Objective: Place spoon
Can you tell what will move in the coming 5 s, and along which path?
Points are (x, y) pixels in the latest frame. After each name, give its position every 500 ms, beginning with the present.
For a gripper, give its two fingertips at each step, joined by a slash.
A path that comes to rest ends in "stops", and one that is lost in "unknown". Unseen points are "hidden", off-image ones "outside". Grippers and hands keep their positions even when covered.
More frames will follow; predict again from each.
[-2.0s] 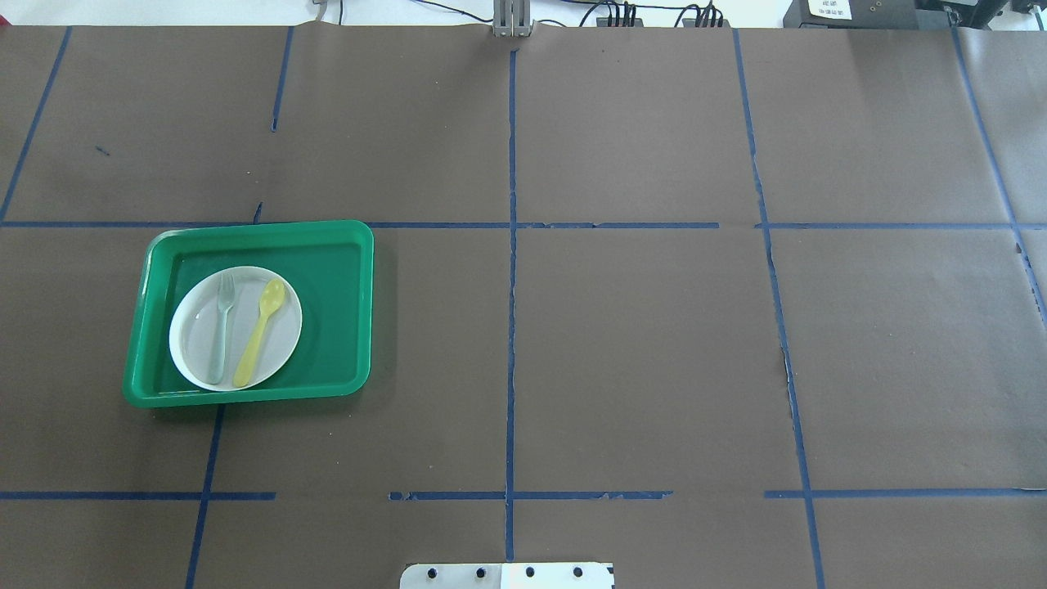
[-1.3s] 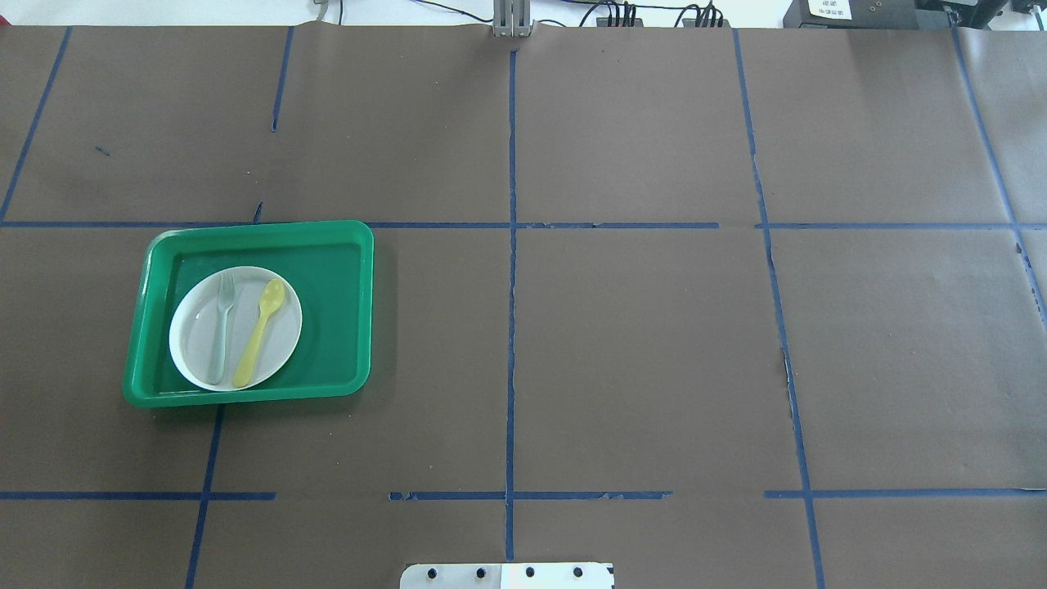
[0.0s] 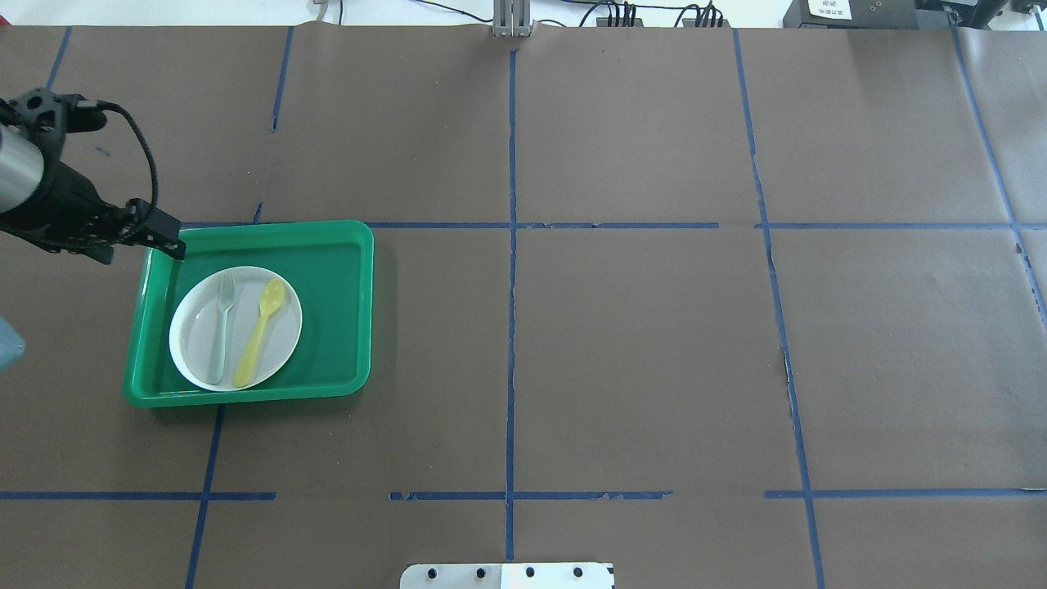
yellow plastic spoon: (260, 329) (260, 329) (260, 329) (260, 329) (260, 329) (260, 329) (261, 329) (261, 327) (248, 308) (238, 280) (270, 274)
robot's left gripper: (111, 258)/(179, 254) (184, 291)/(247, 287) (218, 316)/(273, 313) (231, 323)/(275, 321) (238, 327)/(276, 327) (243, 330)/(279, 330) (246, 331)/(278, 331) (257, 331)/(266, 331) (247, 310)/(257, 310) (223, 280)/(234, 280) (284, 276)/(295, 275)

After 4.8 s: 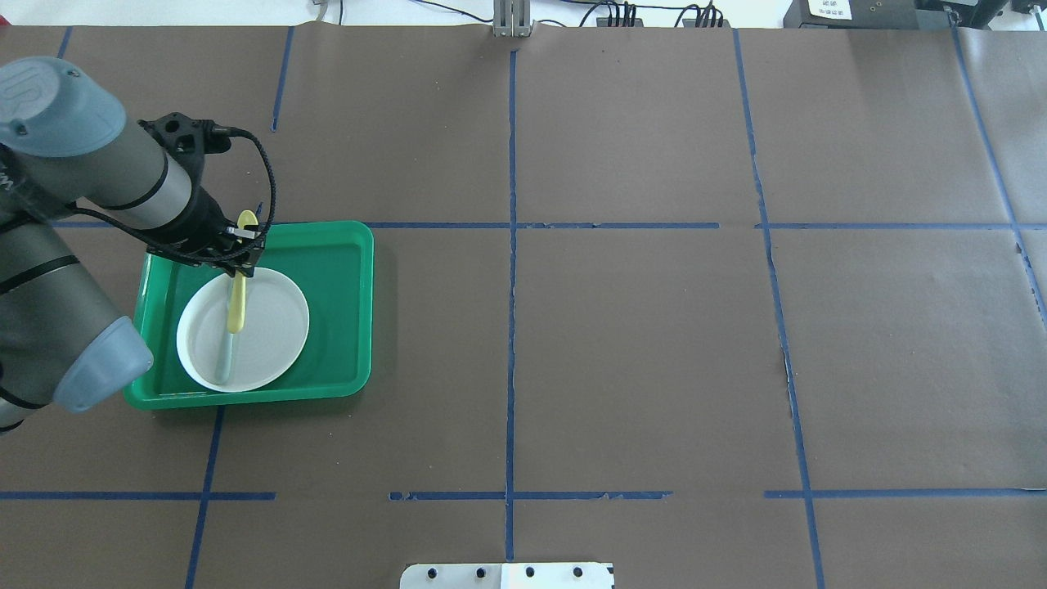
yellow plastic spoon: (242, 268) (311, 284) (325, 302) (333, 314) stops
robot's left gripper: (256, 270)/(267, 270) (309, 289)/(320, 288) (327, 313)/(337, 312) (326, 317)/(336, 316) (310, 315)/(350, 311) (290, 300)/(351, 293) (225, 225)/(294, 221) (78, 157)/(150, 172) outside outside outside

